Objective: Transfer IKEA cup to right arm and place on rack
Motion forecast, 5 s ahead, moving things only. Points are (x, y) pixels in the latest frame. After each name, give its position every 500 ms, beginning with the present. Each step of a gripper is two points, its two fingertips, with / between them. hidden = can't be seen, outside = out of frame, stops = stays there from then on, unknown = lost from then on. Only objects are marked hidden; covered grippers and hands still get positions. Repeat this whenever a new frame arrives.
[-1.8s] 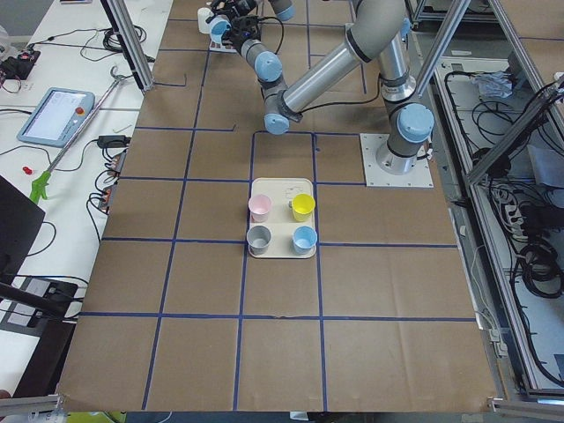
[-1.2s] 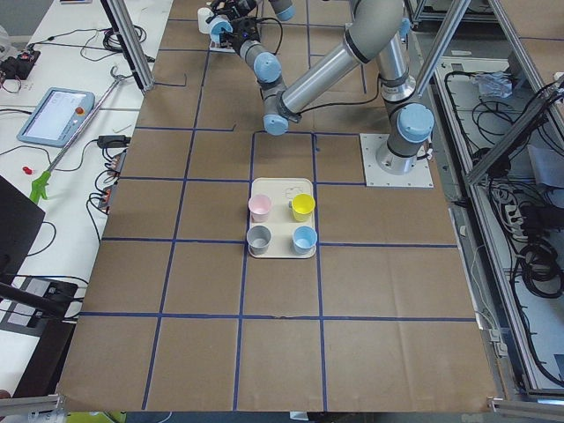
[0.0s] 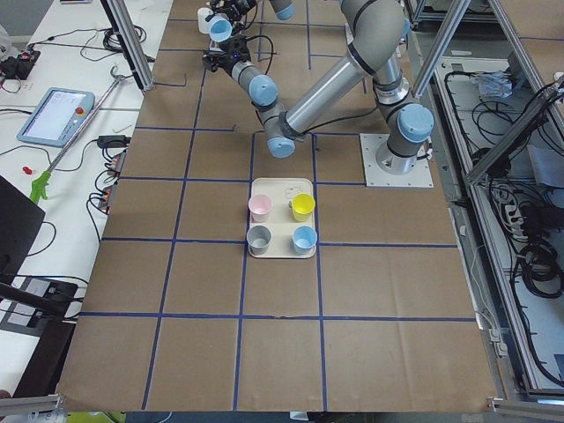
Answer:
light blue cup: (220, 27) (219, 15) (217, 3) hidden hidden hidden hidden hidden hidden hidden hidden
robot's left gripper: (205, 53)/(227, 44) (183, 65)/(204, 52) (162, 83)/(177, 65) (187, 96)/(197, 77) (223, 92)/(228, 74) (239, 82)/(242, 64) (242, 81)/(244, 63) stops
robot's right gripper: (208, 24)/(218, 38) (203, 11)/(213, 25) outside/(212, 1) outside outside outside outside outside outside outside outside

